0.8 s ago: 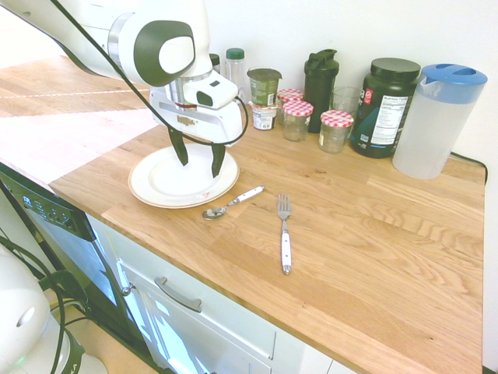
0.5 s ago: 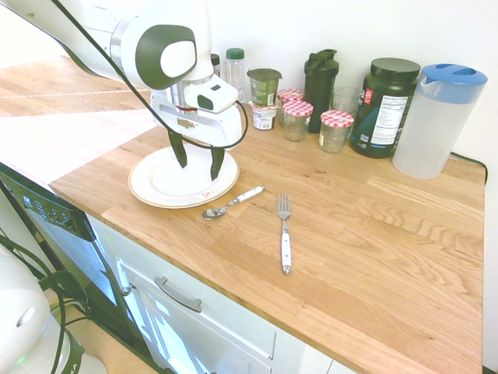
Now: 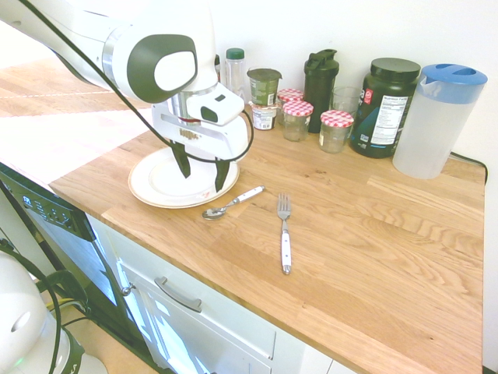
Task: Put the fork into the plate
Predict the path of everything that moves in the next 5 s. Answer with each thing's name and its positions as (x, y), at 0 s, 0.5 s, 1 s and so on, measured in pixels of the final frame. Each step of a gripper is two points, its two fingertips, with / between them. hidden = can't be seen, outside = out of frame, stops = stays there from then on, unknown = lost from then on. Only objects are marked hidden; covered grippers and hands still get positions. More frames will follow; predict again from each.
white-handled fork: (285, 233) (285, 233) (285, 233) (285, 233) (285, 233) (285, 233) (284, 232) (283, 230) (267, 209) (242, 177) (217, 145)
robot gripper: (187, 178)/(217, 192) (223, 194)/(259, 209) (251, 222)/(295, 235) (256, 252)/(303, 265) (257, 252)/(302, 262) (260, 253)/(291, 260) (266, 255)/(287, 260) (271, 256)/(283, 259) (257, 233)/(266, 235) (232, 199)/(241, 199) (208, 164)/(217, 164)

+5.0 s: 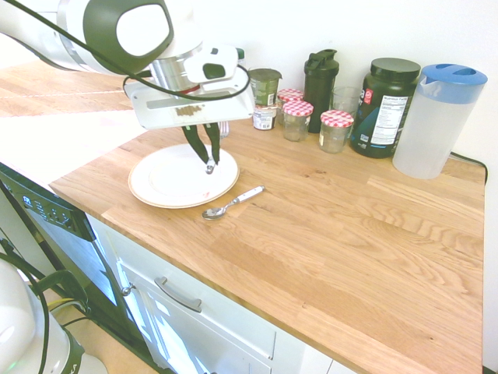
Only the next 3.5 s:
white-handled fork: (217, 145) (207, 147) (197, 148) (189, 151) (190, 157) (191, 161) stops
robot gripper: (208, 164)/(217, 164) (198, 165)/(207, 164) (189, 166)/(198, 164) (182, 167)/(190, 165) (185, 174)/(193, 172) (186, 179)/(195, 175) (183, 179)/(198, 174) (181, 180)/(201, 172)

